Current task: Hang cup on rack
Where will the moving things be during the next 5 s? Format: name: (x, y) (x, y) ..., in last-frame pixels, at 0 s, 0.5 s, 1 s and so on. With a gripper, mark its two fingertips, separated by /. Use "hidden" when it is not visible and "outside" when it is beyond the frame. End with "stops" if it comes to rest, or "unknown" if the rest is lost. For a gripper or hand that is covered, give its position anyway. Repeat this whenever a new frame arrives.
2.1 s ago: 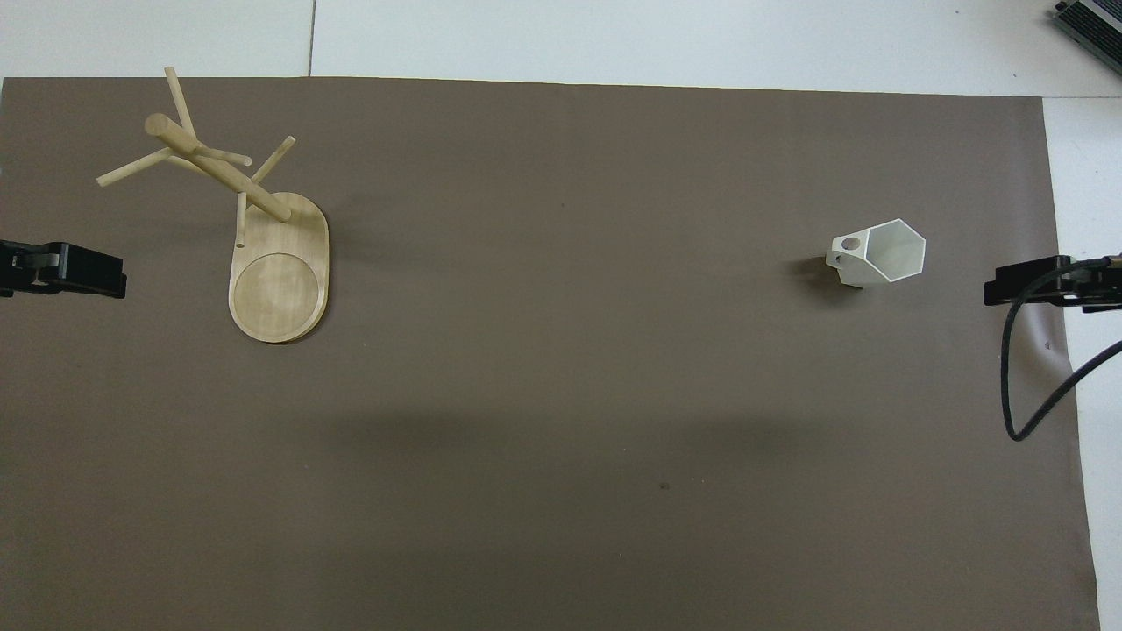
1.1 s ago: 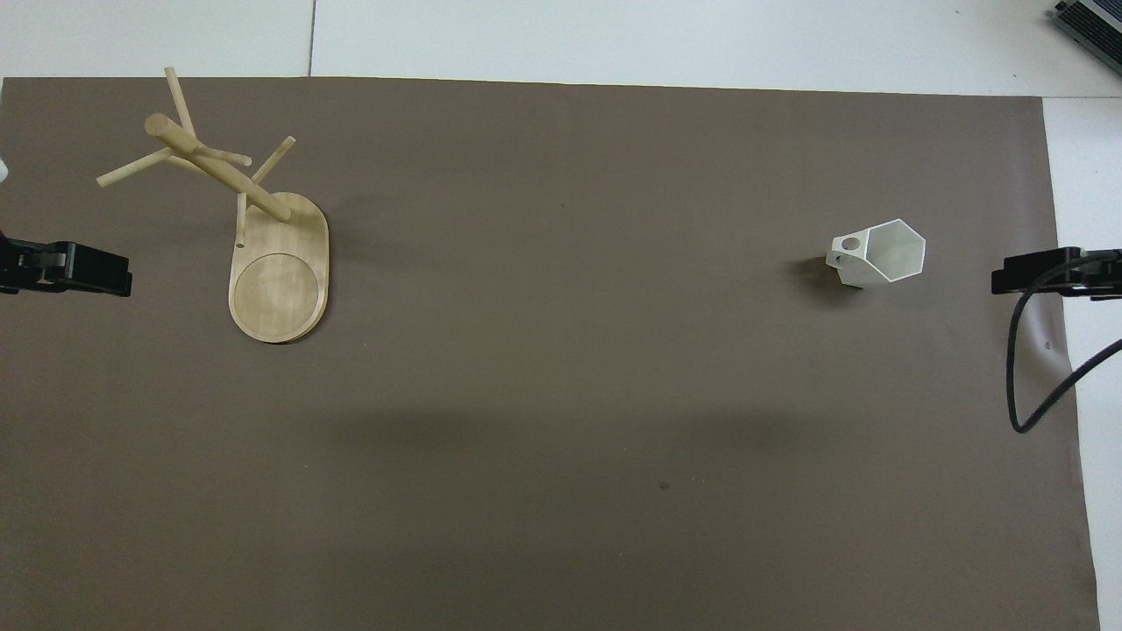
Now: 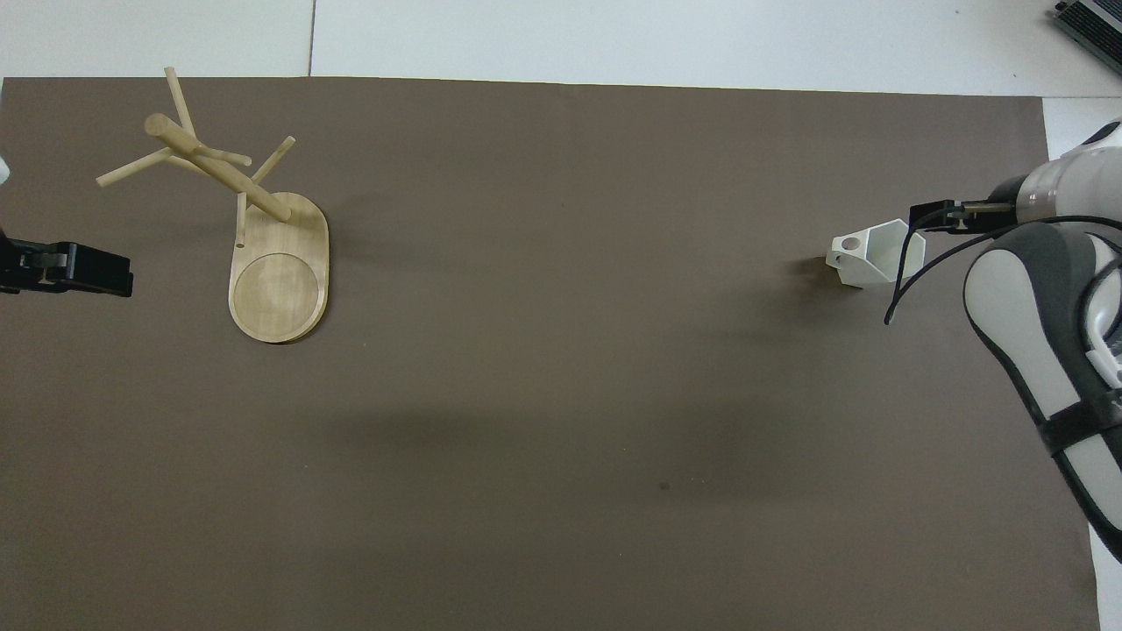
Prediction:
white hexagonal cup: (878, 254) (878, 254) (879, 254) (881, 255) (886, 254) (897, 246) (902, 230) (832, 216) (675, 215) (544, 215) (462, 232)
robot's left gripper: (121, 283)/(15, 280) (122, 283)/(16, 281) (124, 283)/(18, 280) (124, 284)/(18, 281) (124, 284)/(18, 281) (116, 283)/(10, 281) (125, 284)/(19, 281) (127, 285)/(22, 280) (123, 288)/(33, 270) (166, 279)/(99, 233) (209, 280)/(162, 208)
robot's right gripper: (984, 226)/(913, 223) (952, 248)/(888, 250) (947, 263)/(889, 264) (928, 263)/(909, 263) (922, 261)/(919, 261) (936, 243)/(933, 243) (994, 236)/(991, 236) (844, 224)/(841, 224) (697, 217)/(694, 216) (584, 229)/(582, 228) (501, 237)/(498, 236)

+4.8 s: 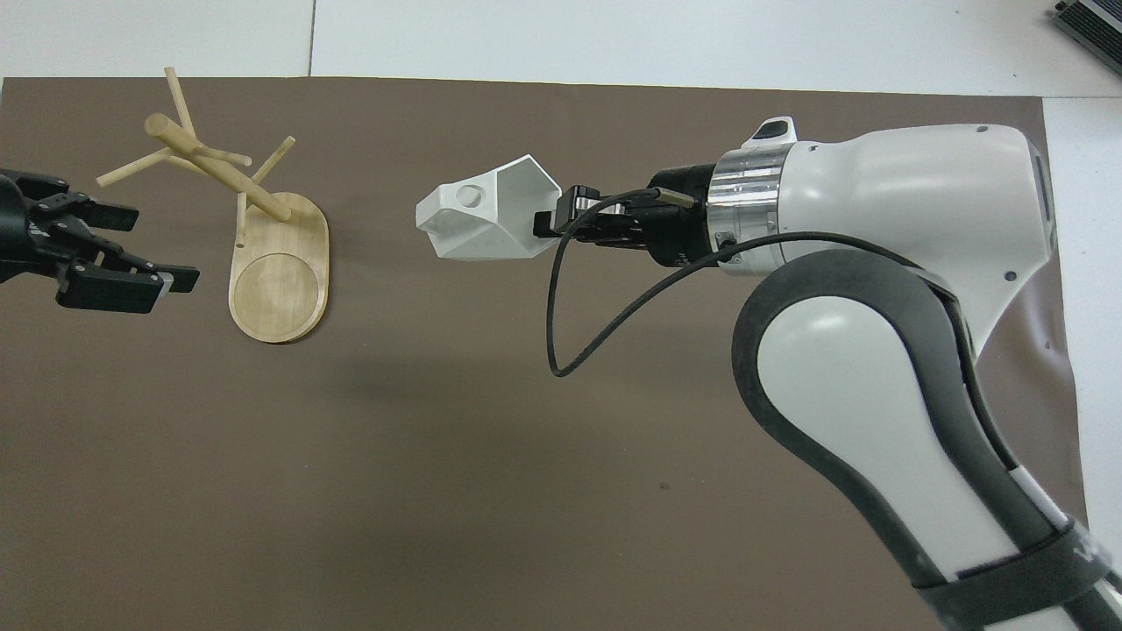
white hexagonal cup: (491, 212) (419, 260) (386, 285) (388, 290) (389, 284) (389, 275) stops
robot's left gripper: (193, 276)/(138, 217) (232, 291)/(197, 208) (263, 317)/(245, 229) (300, 365)/(290, 276) (335, 367)/(321, 280) (348, 360)/(333, 272) (355, 352)/(338, 264) (363, 339)/(343, 252) (381, 342)/(362, 254) (388, 342)/(369, 254) (391, 328)/(375, 261)
robot's right gripper: (534, 225)/(531, 224) (453, 287)/(449, 286) (443, 305)/(440, 304) (446, 303)/(443, 303) (447, 291)/(443, 290) stops

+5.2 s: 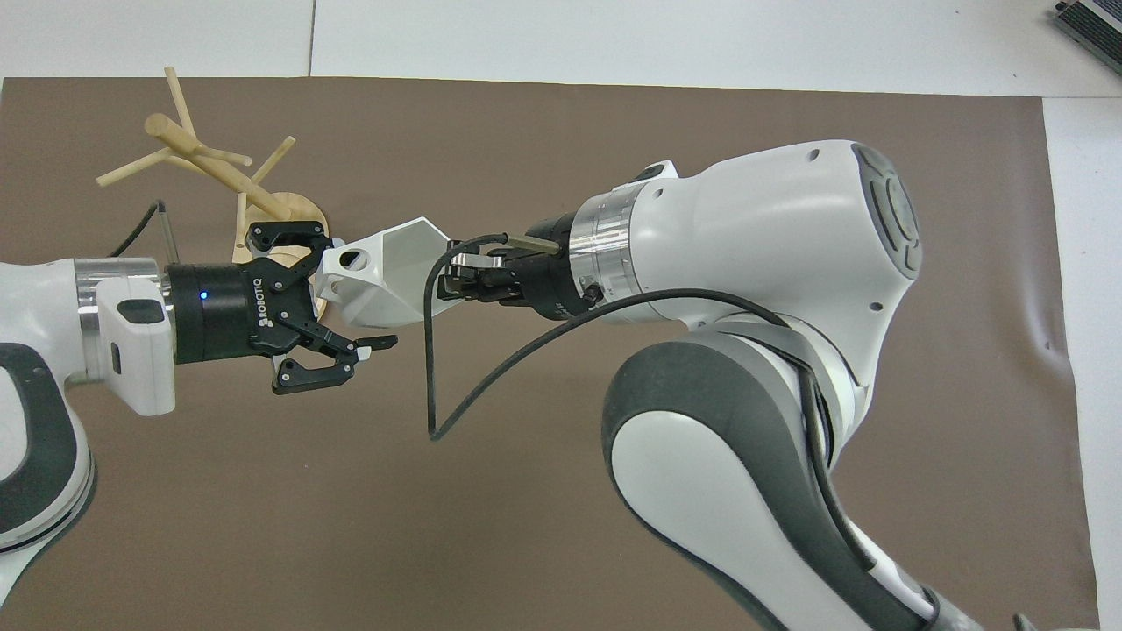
white hexagonal cup: (389, 275) (391, 275) (380, 261) (372, 255) (353, 241) (339, 218) (324, 205) (300, 185) (288, 173) (278, 171) (263, 170)
robot's left gripper: (392, 329)/(376, 262) (395, 329)/(378, 264) (384, 312)/(362, 251) (352, 294)/(322, 241) (325, 277)/(287, 233) (355, 263)/(312, 228) (341, 250)/(297, 217) (309, 227)/(262, 193) (314, 218)/(267, 192) (301, 212)/(254, 196) (298, 210)/(251, 199)
robot's right gripper: (449, 288)/(445, 287) (472, 283)/(424, 272) (514, 270)/(434, 250) (648, 186)/(577, 174) (851, 160)/(776, 159) (1000, 219)/(909, 226) (1041, 284)/(951, 286) (1044, 330)/(952, 334) (1050, 307)/(956, 311) (1059, 300)/(967, 301) (1071, 292)/(978, 291)

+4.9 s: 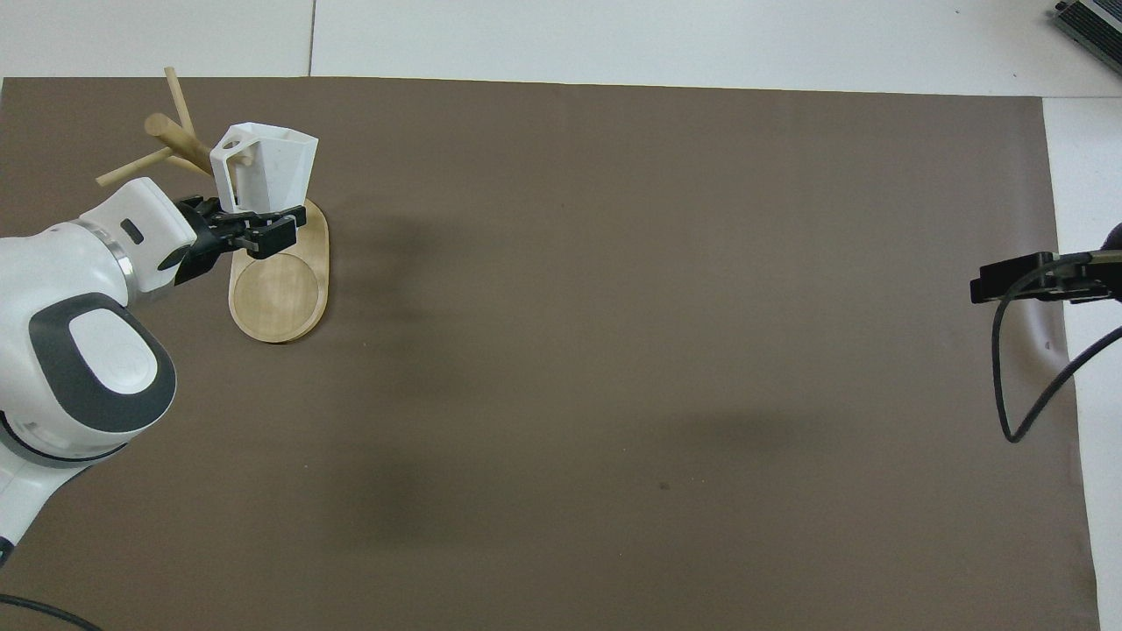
robot's left gripper: (299, 210)/(252, 198) (287, 208)/(240, 200) (282, 204)/(235, 199) (283, 197)/(235, 192) (283, 198)/(225, 191) (273, 198)/(210, 189) (240, 199)/(168, 187) (183, 229)/(95, 208) (169, 281)/(77, 254) (143, 309)/(45, 282) (129, 311)/(30, 284)

